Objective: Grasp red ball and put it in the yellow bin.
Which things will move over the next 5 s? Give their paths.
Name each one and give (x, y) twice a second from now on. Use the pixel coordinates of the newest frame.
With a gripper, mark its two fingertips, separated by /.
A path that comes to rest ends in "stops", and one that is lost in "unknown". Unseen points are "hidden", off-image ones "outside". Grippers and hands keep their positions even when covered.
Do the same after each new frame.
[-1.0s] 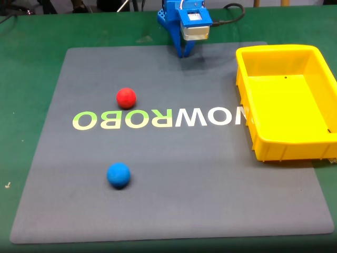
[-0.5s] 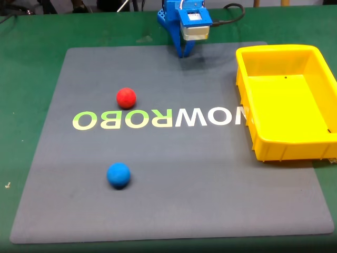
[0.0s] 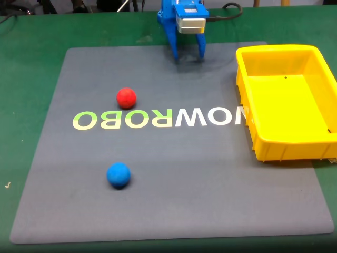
red ball: (126, 98) (126, 98) (126, 98) (126, 98) (126, 98) (125, 96) (121, 88) (131, 75) (203, 43) (269, 32) (296, 33)
blue gripper: (176, 59)/(202, 58) (146, 50)/(180, 53) (125, 67)/(160, 72) (113, 83)/(147, 88) (111, 96)/(145, 101) (111, 101)/(142, 106) (109, 94)/(133, 98) (122, 82)/(141, 86) (192, 55)/(215, 54) (260, 44)/(280, 39) (288, 42)/(312, 33)

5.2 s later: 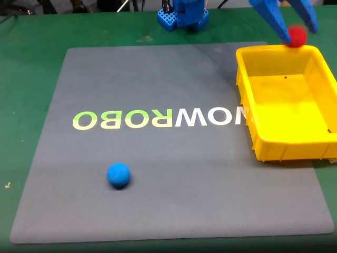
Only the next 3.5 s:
red ball: (296, 36) (287, 71) (279, 99) stops
blue gripper: (289, 44)/(315, 33) (259, 38)/(286, 29) (220, 37)/(238, 33) (185, 52)/(191, 52) (178, 57)/(183, 56) (176, 58)/(181, 57) stops

